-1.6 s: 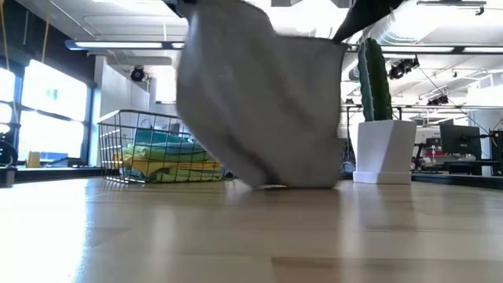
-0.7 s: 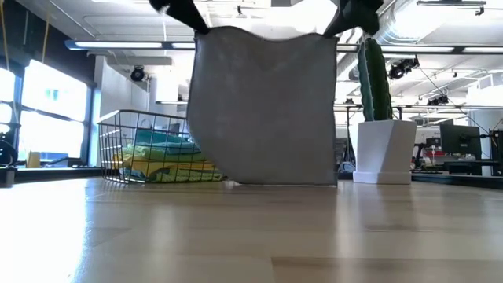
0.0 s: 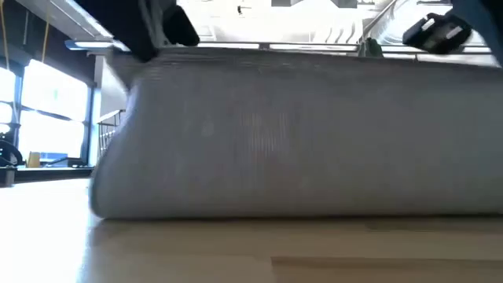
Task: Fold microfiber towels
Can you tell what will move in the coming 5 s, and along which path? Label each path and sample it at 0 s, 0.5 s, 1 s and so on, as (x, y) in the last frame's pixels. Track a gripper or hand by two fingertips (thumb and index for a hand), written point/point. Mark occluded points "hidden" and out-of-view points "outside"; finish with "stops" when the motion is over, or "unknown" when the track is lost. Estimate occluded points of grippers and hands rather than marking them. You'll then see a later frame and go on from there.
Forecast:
gray microfiber towel: (307, 138) (282, 168) (266, 191) (274, 177) (282, 157) (287, 150) (287, 153) (284, 118) (273, 85) (262, 62) (259, 78)
robot's left gripper: (156, 50)/(156, 50) (153, 110)/(153, 110) (156, 93)/(156, 93) (180, 76)/(180, 76) (157, 30)/(157, 30) (133, 47)/(133, 47) (138, 53)/(138, 53) (192, 6)/(192, 6) outside outside outside
robot's right gripper: outside (487, 134)/(487, 134) (428, 87)/(402, 98) (284, 51)/(266, 74) (295, 127)/(271, 144) (501, 168)/(431, 185) outside (375, 47)/(375, 47) outside outside (340, 11)/(340, 11)

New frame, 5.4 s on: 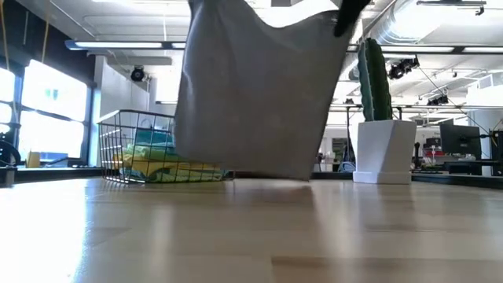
gray microfiber towel: (255, 90) (284, 108) (281, 142) (282, 164) (293, 174) (302, 184) (299, 189) (297, 193) stops
robot's left gripper: outside (167, 57)/(167, 57) (85, 43)/(84, 43) (129, 78)/(129, 78) (203, 128)/(203, 128) (191, 154)/(191, 154) (196, 148)/(196, 149) (182, 152)/(177, 159) (163, 195)/(153, 200) (156, 203)/(151, 206) (156, 201)/(152, 204)
robot's right gripper: (335, 36)/(335, 36) (433, 51)/(433, 51) outside (460, 158)/(460, 158) (424, 179)/(424, 179) (390, 175)/(390, 175) (391, 174)/(381, 175) (413, 151)/(406, 153) (408, 142)/(412, 147) (394, 149)/(408, 155) (411, 178)/(428, 179)

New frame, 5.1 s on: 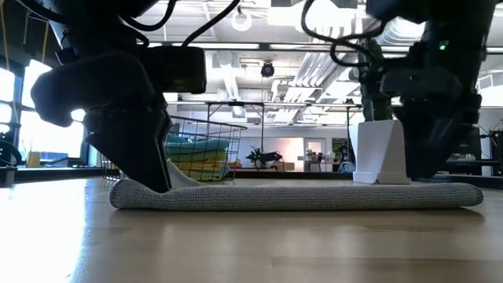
gray microfiber towel: (296, 193) (297, 193) (298, 193) (301, 193) (312, 190) (356, 177) (360, 168) (327, 167) (280, 171) (239, 175) (198, 179)
robot's left gripper: (156, 201)/(153, 204) (157, 200)/(156, 202) (160, 199)/(159, 201) (163, 198)/(162, 200) (164, 170)/(161, 171) (132, 127)/(124, 124) (91, 134)/(77, 133) (122, 127)/(111, 129) (123, 130)/(113, 133) (139, 126)/(131, 129) (134, 172)/(127, 177)
robot's right gripper: (411, 180)/(424, 180) (421, 178)/(438, 194) (387, 181)/(407, 204) (376, 183)/(388, 197) (397, 201)/(398, 201) (421, 154)/(421, 154) (367, 148)/(367, 148) (300, 131)/(300, 131) (254, 132)/(254, 132) (212, 138)/(212, 138) (182, 151)/(182, 151)

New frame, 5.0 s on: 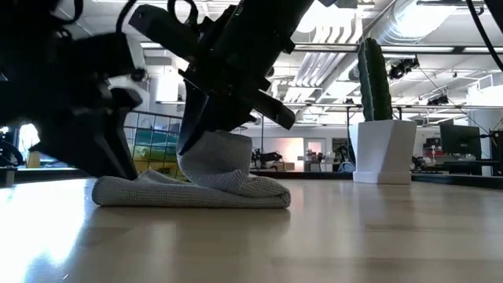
gray microfiber towel: (198, 179) (191, 178) (185, 178) (178, 182) (174, 183) (174, 186) (168, 177) (170, 174) (168, 175) (167, 176) (176, 176)
robot's left gripper: (134, 172)/(127, 177) (133, 184)/(128, 189) (132, 185)/(126, 190) (121, 185)/(113, 189) (150, 105)/(147, 104) (183, 155)/(183, 156) (44, 129)/(19, 117) (173, 126)/(171, 124) (146, 138)/(142, 134) (110, 171)/(107, 166) (126, 164)/(125, 163)
robot's right gripper: (182, 151)/(182, 151) (162, 139)/(162, 139) (145, 138)/(163, 146) (218, 118)/(234, 120) (235, 174)/(246, 168) (224, 177)/(235, 170) (226, 177)/(236, 170) (285, 128)/(287, 121) (357, 163)/(356, 152) (295, 109)/(300, 118) (272, 110)/(285, 133)

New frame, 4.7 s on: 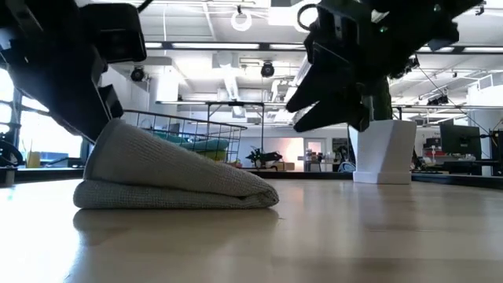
gray microfiber towel: (167, 175) (182, 176) (188, 177) (187, 177) (187, 177) (187, 177) (187, 177) (187, 177) (187, 177) (187, 177) (209, 178)
robot's left gripper: (117, 148)/(113, 142) (129, 179)/(129, 180) (144, 166)/(144, 164) (68, 127)/(67, 120) (61, 121)/(64, 115) (69, 122)/(74, 116) (92, 114)/(99, 106) (129, 90)/(138, 76) (111, 113)/(122, 101) (109, 162)/(144, 147) (125, 187)/(161, 161)
robot's right gripper: (287, 109)/(294, 127) (258, 94)/(268, 122) (255, 101)/(261, 126) (336, 86)/(333, 102) (405, 119)/(403, 118) (428, 126)/(433, 131) (421, 70)/(404, 92) (416, 76)/(401, 96) (416, 76)/(401, 95) (417, 83)/(402, 101) (417, 84)/(403, 102)

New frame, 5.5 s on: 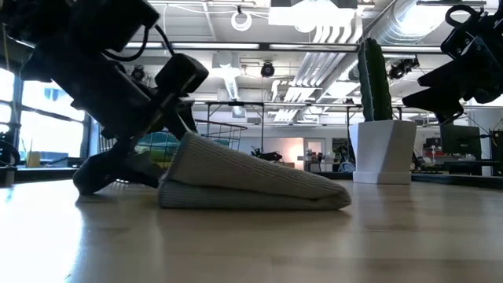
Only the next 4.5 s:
gray microfiber towel: (246, 179) (268, 181) (277, 176) (289, 162) (246, 147) (196, 138) (176, 135) stops
passerby's hand: outside outside outside outside outside outside (488, 171)/(493, 176) (451, 167)/(456, 173) outside outside
robot's left gripper: (178, 200)/(207, 174) (201, 195)/(212, 187) (237, 170)/(238, 170) (275, 127)/(275, 127) (236, 114)/(237, 114) (179, 90)/(179, 90) (151, 116)/(153, 117) (157, 73)/(168, 69) (183, 34)/(188, 22) (147, 48)/(148, 36)

